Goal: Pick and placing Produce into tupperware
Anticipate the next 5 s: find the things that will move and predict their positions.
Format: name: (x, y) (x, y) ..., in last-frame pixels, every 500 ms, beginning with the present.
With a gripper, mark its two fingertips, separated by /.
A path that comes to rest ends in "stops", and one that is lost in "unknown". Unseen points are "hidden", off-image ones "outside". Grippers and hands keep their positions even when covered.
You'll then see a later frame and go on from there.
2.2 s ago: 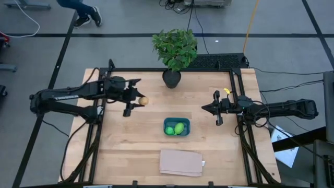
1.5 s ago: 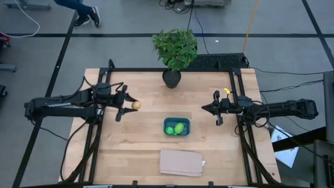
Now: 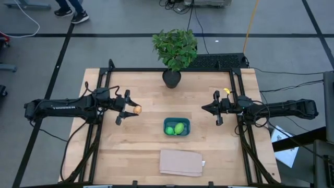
tan potato: (137, 110) (138, 108) (143, 107) (154, 111) (162, 117) (168, 121) (172, 123) (174, 124) stops
robot's left gripper: (141, 108)/(139, 115) (141, 107)/(139, 113) (145, 105)/(144, 112) (158, 110)/(156, 117) (165, 118)/(163, 124) (170, 119)/(166, 124) (175, 121)/(170, 126) stops

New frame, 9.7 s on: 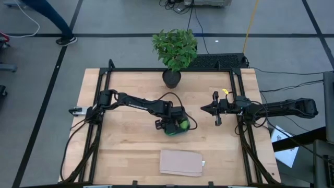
robot's left gripper: (179, 124)/(171, 127) (180, 123)/(172, 126) (184, 125)/(177, 126) (184, 121)/(177, 121) (186, 120)/(179, 120) (185, 119)/(180, 120) (182, 123)/(182, 123) (182, 124)/(182, 124) (180, 132)/(180, 132) (176, 126)/(176, 126) (167, 124)/(167, 124)

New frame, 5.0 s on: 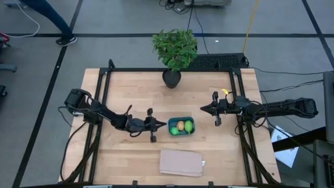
robot's right gripper: (201, 109)/(201, 109) (200, 111)/(200, 111) (201, 119)/(201, 119) (201, 119)/(201, 119) (199, 120)/(199, 120) (196, 122)/(196, 122) stops

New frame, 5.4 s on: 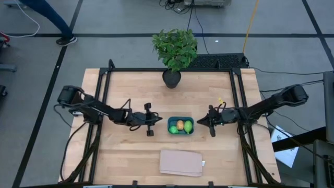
robot's left gripper: (163, 119)/(163, 119) (151, 112)/(151, 112) (143, 107)/(143, 107) (138, 106)/(138, 106) (135, 111)/(135, 111) (134, 108)/(134, 108) (132, 111)/(132, 111) (130, 113)/(130, 113) stops
robot's right gripper: (196, 122)/(196, 122) (198, 116)/(198, 116) (200, 111)/(200, 111) (204, 109)/(204, 109) (207, 109)/(207, 109) stops

